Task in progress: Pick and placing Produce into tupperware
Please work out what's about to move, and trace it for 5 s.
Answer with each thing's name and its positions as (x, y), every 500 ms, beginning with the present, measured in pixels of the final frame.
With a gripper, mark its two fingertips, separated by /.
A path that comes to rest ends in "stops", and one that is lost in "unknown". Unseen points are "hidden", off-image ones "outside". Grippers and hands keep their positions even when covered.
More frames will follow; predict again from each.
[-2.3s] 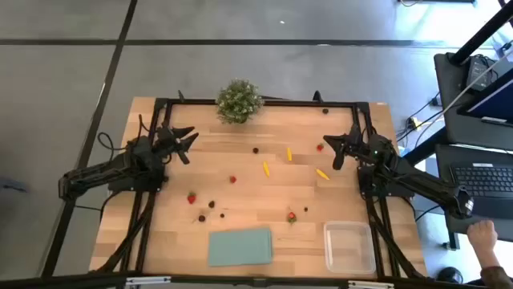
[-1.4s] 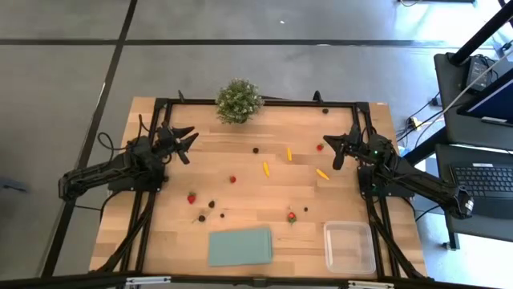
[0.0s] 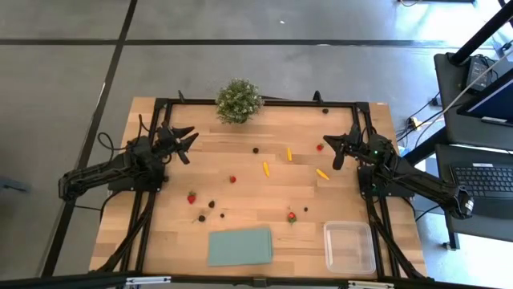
robot's right gripper: (323, 138)/(324, 137) (323, 138)/(324, 137) (323, 137)/(325, 135) (320, 144)/(322, 139) (328, 156)/(332, 151) (324, 169)/(328, 163) (319, 176)/(323, 170) (319, 177)/(322, 171) (321, 174)/(322, 173) (318, 180)/(318, 180) (339, 205)/(339, 205)

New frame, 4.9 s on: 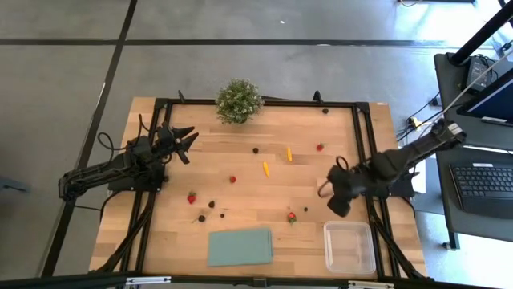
robot's right gripper: (335, 200)/(335, 200) (346, 229)/(346, 229) (335, 243)/(335, 243) (338, 250)/(340, 246) (347, 235)/(353, 222) (312, 202)/(315, 189) (298, 218)/(292, 208) (291, 222)/(284, 216) (294, 228)/(287, 222) stops

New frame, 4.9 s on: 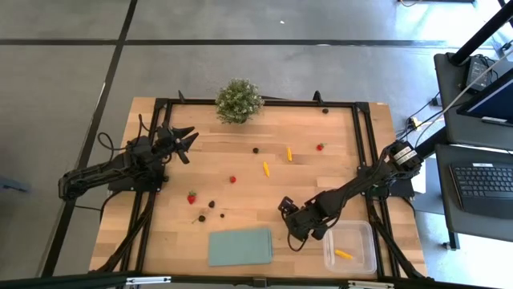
yellow toy banana: (343, 254) (336, 254) (329, 253) (321, 253) (321, 253) hidden hidden hidden hidden (321, 253) (321, 253)
clear plastic container: (350, 247) (345, 247) (340, 247) (335, 247) stops
robot's right gripper: (295, 225)/(288, 220) (294, 224)/(290, 221) (292, 221)/(292, 221) (285, 214)/(285, 214) (283, 201)/(283, 201) (334, 233)/(334, 233) (333, 240)/(333, 240) (331, 241)/(334, 239) (326, 246)/(337, 238) (309, 177)/(318, 164) (314, 143)/(322, 131)

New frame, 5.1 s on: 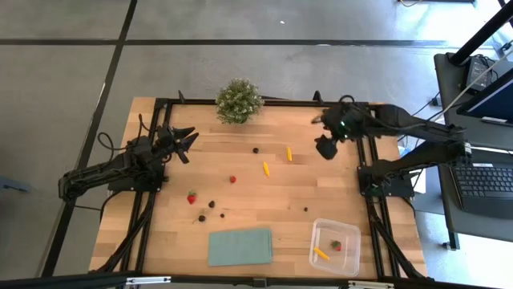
robot's right gripper: (315, 141)/(324, 129) (314, 137)/(323, 127) (314, 147)/(322, 137) (318, 152)/(324, 142) (317, 156)/(323, 146) (317, 154)/(321, 148) (319, 153)/(321, 150) (309, 145)/(312, 142) (319, 181)/(321, 177) (324, 239)/(327, 235) (328, 247)/(332, 242)

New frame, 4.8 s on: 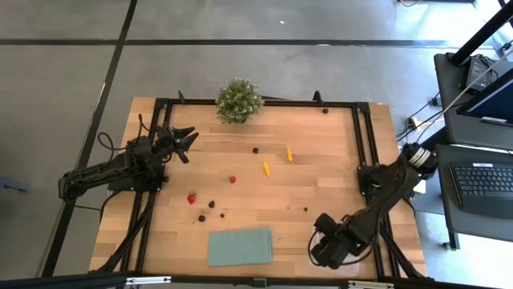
robot's right gripper: (326, 244)/(329, 240) (328, 248)/(333, 243) (327, 236)/(333, 231) (303, 187)/(305, 179) (314, 178)/(317, 168) (313, 183)/(314, 171) (314, 191)/(314, 178) (316, 193)/(314, 180) (317, 200)/(314, 187) (315, 200)/(313, 187) (312, 202)/(309, 189)

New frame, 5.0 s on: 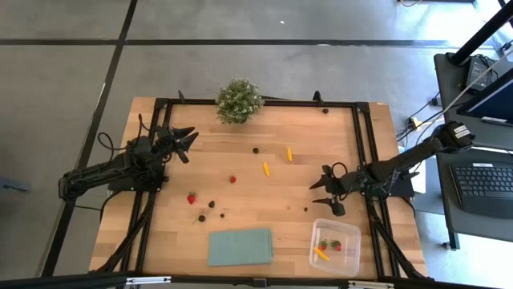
robot's right gripper: (312, 202)/(309, 189) (308, 206)/(304, 193) (309, 212)/(304, 200) (307, 214)/(302, 202) stops

